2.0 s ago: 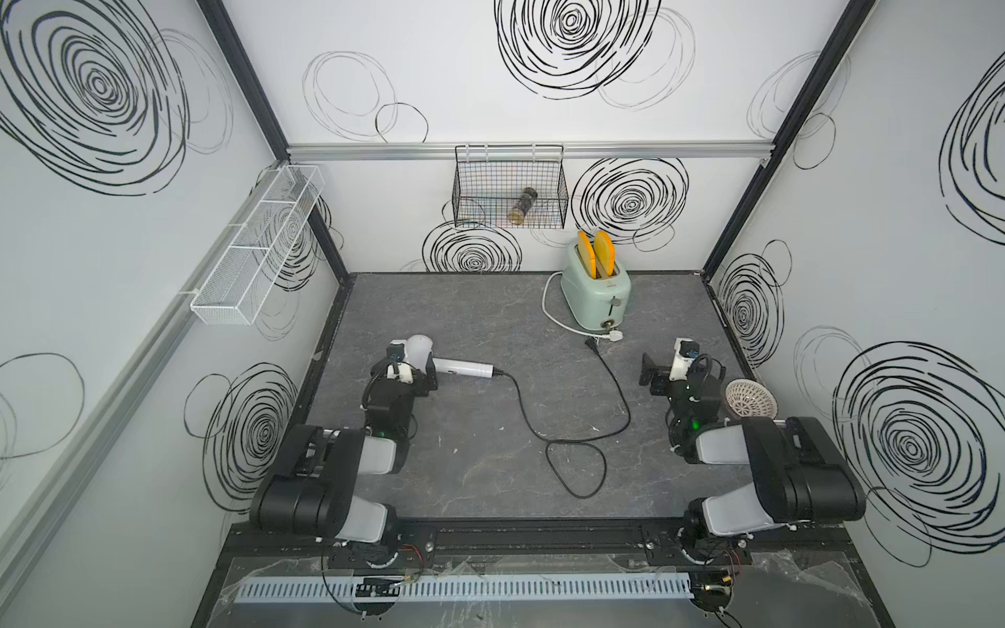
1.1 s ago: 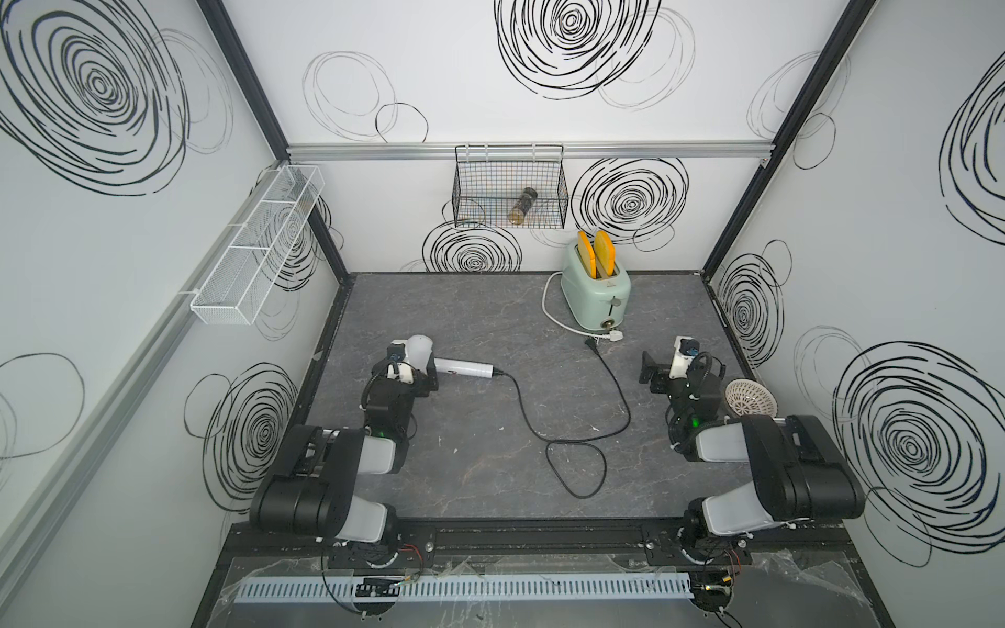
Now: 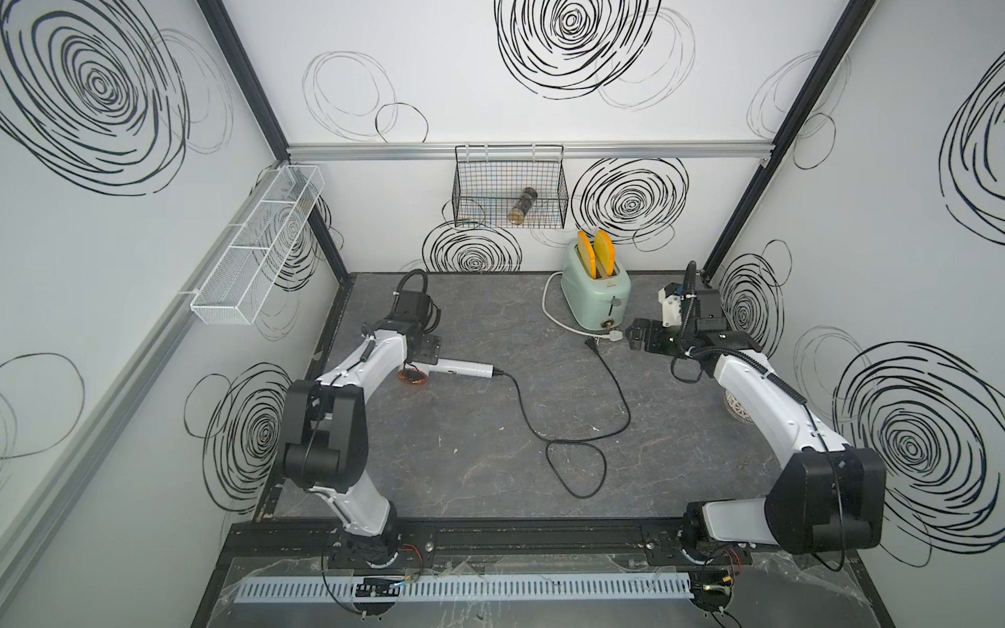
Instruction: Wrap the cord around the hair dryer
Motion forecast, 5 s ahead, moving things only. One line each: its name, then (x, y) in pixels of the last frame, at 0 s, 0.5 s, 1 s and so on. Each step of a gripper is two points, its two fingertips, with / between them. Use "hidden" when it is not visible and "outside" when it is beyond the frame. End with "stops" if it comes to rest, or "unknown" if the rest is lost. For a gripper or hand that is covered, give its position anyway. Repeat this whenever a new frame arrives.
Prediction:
white hair dryer: (440, 363) (440, 363) (440, 363) (437, 369) (437, 369) (439, 359) (443, 331) (448, 303) (461, 295) (506, 335) (505, 357)
black power cord with plug: (572, 424) (572, 424) (572, 424) (572, 427) (572, 428) (571, 423) (554, 393) (537, 362) (525, 344) (529, 345) (528, 357)
left gripper: (435, 361)/(435, 342) (435, 355)/(426, 341) (433, 358)/(410, 353) (432, 363)/(405, 360) (430, 363)/(404, 360) (432, 354)/(406, 351) (436, 327)/(412, 326) (440, 301)/(417, 300) (454, 291)/(431, 292) (497, 328)/(474, 323) (500, 342)/(482, 328)
right gripper: (630, 345)/(631, 328) (623, 364)/(625, 347) (620, 367)/(622, 350) (612, 372)/(612, 352) (590, 367)/(589, 347) (587, 357)/(590, 345) (575, 353)/(578, 343) (563, 348)/(566, 342) (547, 331)/(550, 324) (532, 258)/(533, 252) (539, 219)/(541, 212)

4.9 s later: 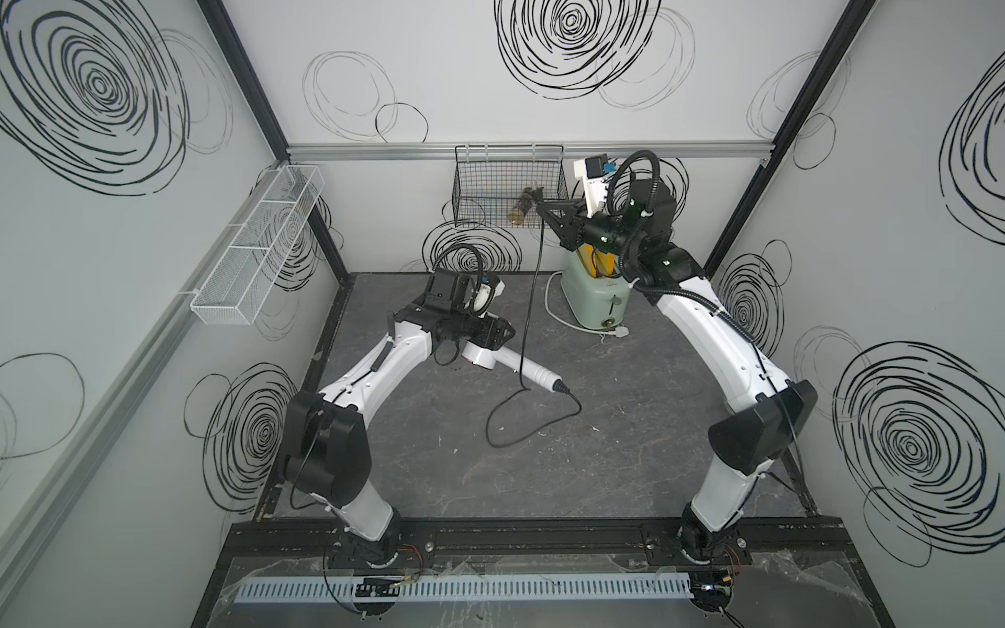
white hair dryer: (507, 360) (488, 338) (465, 305) (441, 292) (416, 285) (398, 283) (433, 291) (479, 302) (489, 308) (499, 313) (503, 315)
black power cord with plug: (531, 355) (513, 374) (502, 341) (484, 314) (486, 307) (484, 309) (497, 320) (517, 326) (531, 316) (514, 342) (511, 349)
left gripper: (502, 344)/(482, 331) (485, 327)/(480, 309) (455, 301)/(444, 287) (426, 298)/(415, 281) (403, 292)/(395, 274) (383, 295)/(372, 276) (419, 298)/(402, 288) (467, 302)/(445, 300) (476, 307)/(454, 305) (490, 310)/(468, 309) (498, 312)/(476, 311)
right gripper: (539, 210)/(540, 204) (542, 272)/(543, 264) (570, 322)/(572, 314) (605, 338)/(605, 330) (612, 362)/(612, 355) (616, 375)/(616, 367) (580, 348)/(582, 341) (547, 307)/(550, 300) (556, 280)/(559, 274) (522, 320)/(526, 314) (516, 324)/(519, 317)

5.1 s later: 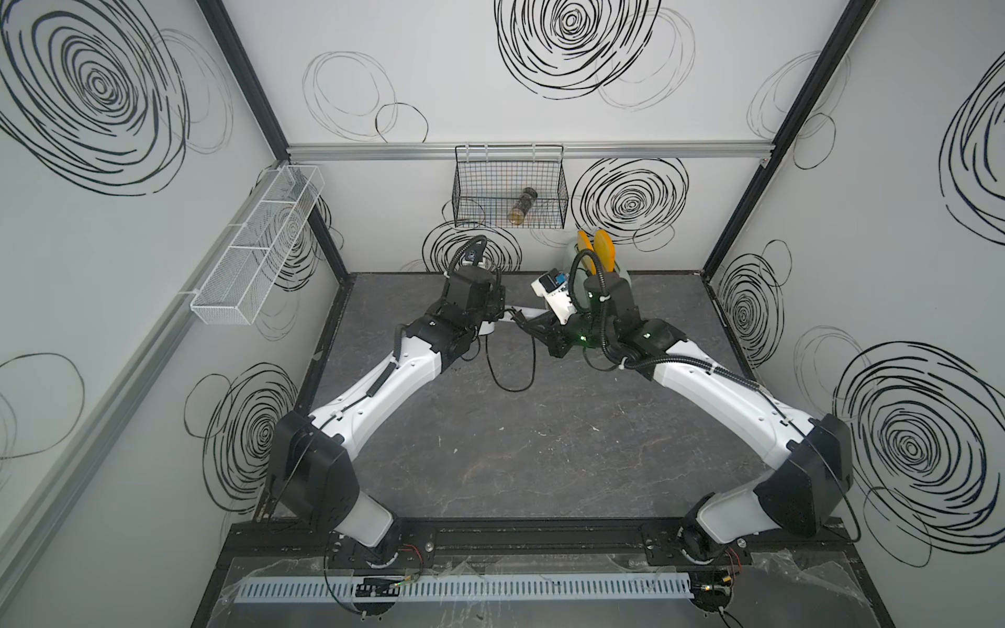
white hair dryer: (504, 316) (501, 309) (521, 322) (508, 315) (498, 313) (494, 322) (475, 310) (477, 307) (488, 325) (503, 346) (520, 362)
black power cord with plug: (512, 349) (525, 350) (529, 341) (517, 351) (524, 338) (535, 315) (528, 288) (529, 292) (535, 311) (543, 326) (551, 333)
left gripper: (499, 312)/(477, 311) (492, 306)/(470, 305) (509, 317)/(487, 314) (502, 312)/(480, 309) (492, 308)/(469, 306) (484, 317)/(460, 316) (464, 309)/(440, 308) (466, 305)/(442, 303) (477, 319)/(454, 317) (496, 335)/(473, 330) (513, 350)/(489, 342)
right gripper: (517, 322)/(520, 316) (537, 345)/(540, 339) (532, 312)/(535, 306) (522, 344)/(525, 338) (534, 316)/(537, 310) (567, 256)/(571, 249) (594, 238)/(596, 229) (581, 242)/(582, 235) (562, 237)/(564, 231) (546, 235)/(549, 229) (536, 220)/(539, 214)

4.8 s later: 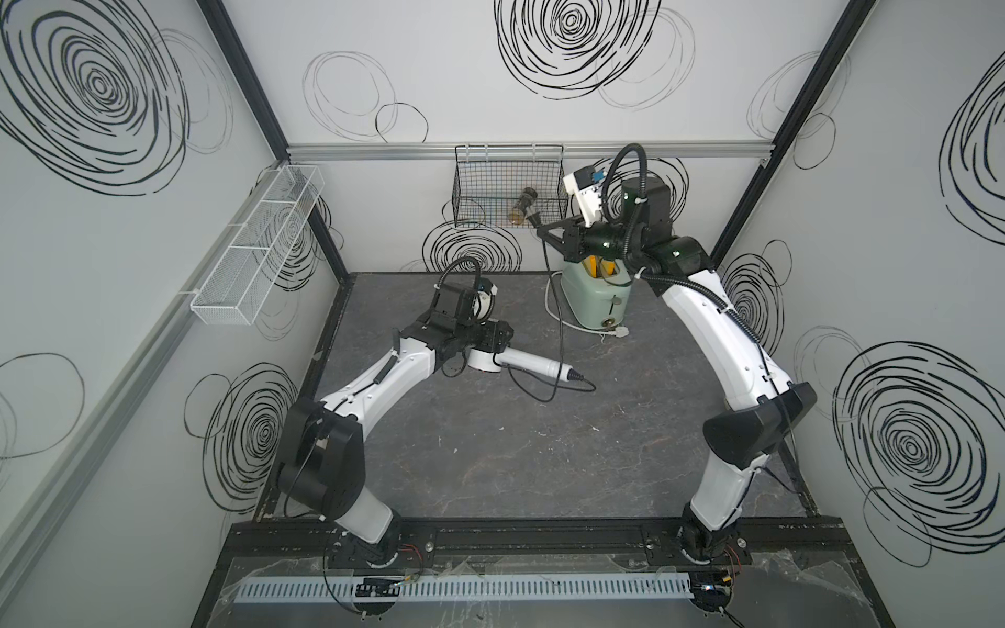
white hair dryer: (512, 358) (532, 367) (515, 345) (498, 322) (478, 314) (458, 306) (507, 335) (542, 373) (543, 394) (518, 348) (508, 332)
black power cord with plug: (548, 334) (556, 330) (543, 328) (531, 327) (519, 320) (507, 314) (537, 339) (558, 374) (557, 400) (546, 355) (540, 337)
left gripper: (507, 345)/(484, 338) (521, 356)/(498, 349) (503, 335)/(487, 324) (485, 314)/(476, 300) (465, 314)/(452, 301) (444, 314)/(429, 301) (495, 333)/(474, 328) (534, 359)/(513, 350) (546, 374)/(535, 358) (510, 342)/(499, 327) (498, 331)/(479, 323)
right gripper: (537, 234)/(540, 228) (534, 199)/(537, 193) (554, 270)/(556, 263) (575, 341)/(575, 333) (576, 364)/(576, 356) (576, 388)/(578, 380) (547, 347)/(550, 340) (545, 307)/(548, 300) (546, 298)/(550, 290) (570, 341)/(572, 334) (558, 371)/(561, 365)

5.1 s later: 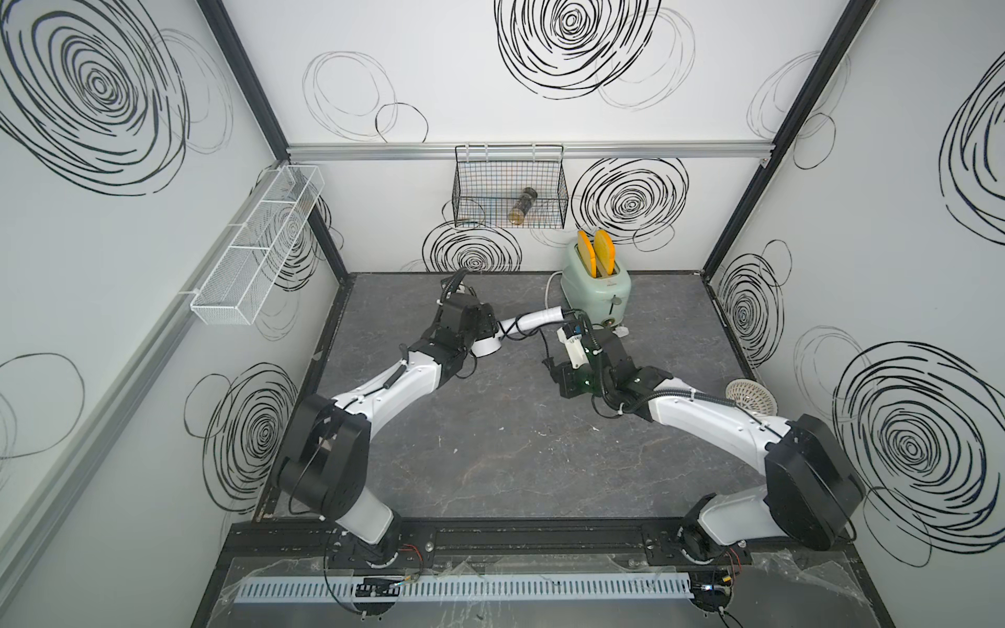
white hair dryer: (507, 330) (506, 334) (518, 350) (517, 352) (517, 347) (509, 341) (494, 345) (491, 347) (490, 356) (488, 352) (498, 353)
black power cord with plug: (539, 334) (537, 338) (540, 351) (542, 354) (541, 345) (533, 338) (522, 344) (516, 349) (512, 360) (513, 357) (527, 355)
left gripper: (496, 330)/(476, 323) (496, 338)/(474, 333) (507, 347)/(486, 341) (507, 345)/(492, 332) (504, 342)/(491, 327) (498, 337)/(480, 327) (485, 340)/(464, 332) (484, 340)/(461, 337) (479, 347)/(455, 344) (479, 345)/(455, 342) (490, 345)/(465, 342)
right gripper: (554, 377)/(557, 371) (551, 363)/(554, 356) (549, 342)/(553, 335) (560, 336)/(563, 330) (561, 350)/(564, 344) (550, 367)/(553, 360) (544, 371)/(547, 365) (538, 370)/(541, 364) (533, 385)/(536, 379) (537, 371)/(540, 365) (547, 351)/(550, 345)

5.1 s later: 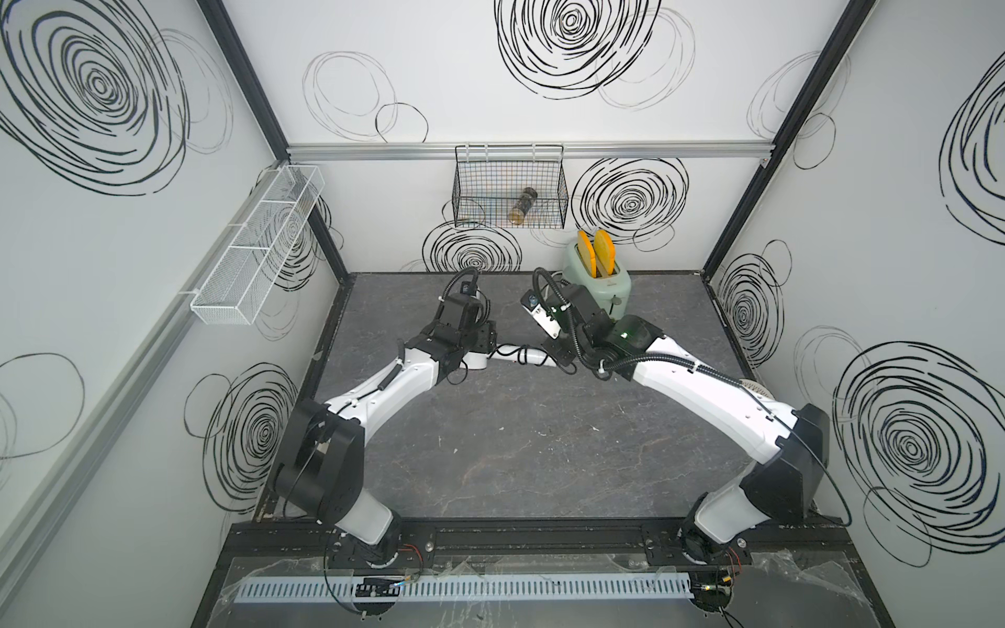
white hair dryer: (499, 353) (495, 353) (506, 359) (516, 371) (513, 379) stops
black power cord with plug: (529, 355) (529, 349) (540, 347) (547, 358) (547, 371) (549, 381) (553, 391) (551, 391) (554, 391) (560, 393) (562, 394)
left gripper: (492, 345)/(466, 342) (486, 350)/(466, 342) (492, 361)/(478, 346) (502, 370)/(486, 357) (502, 375)/(483, 362) (506, 374)/(484, 363) (515, 372)/(488, 363) (512, 374)/(484, 364) (504, 361)/(495, 345) (485, 357)/(481, 338) (445, 367)/(443, 348)
right gripper: (548, 349)/(551, 342) (553, 328)/(556, 322) (559, 328)/(561, 322) (557, 342)/(558, 336) (556, 357)/(557, 350) (561, 369)/(562, 362) (565, 375)/(567, 369) (562, 375)/(564, 364) (559, 374)/(561, 356) (583, 364)/(582, 346) (621, 365)/(622, 346)

